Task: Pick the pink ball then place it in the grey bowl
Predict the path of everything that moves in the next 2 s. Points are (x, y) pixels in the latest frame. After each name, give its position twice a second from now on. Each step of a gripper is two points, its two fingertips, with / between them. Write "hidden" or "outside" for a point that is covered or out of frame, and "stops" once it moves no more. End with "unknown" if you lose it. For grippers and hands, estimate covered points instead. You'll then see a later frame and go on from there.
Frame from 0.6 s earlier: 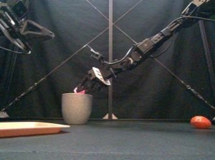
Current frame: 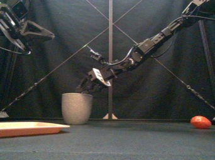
right gripper: (77, 89)/(82, 94) (82, 83)/(89, 87) (125, 47)/(125, 55) (151, 37)/(146, 48) (172, 30)/(163, 43)

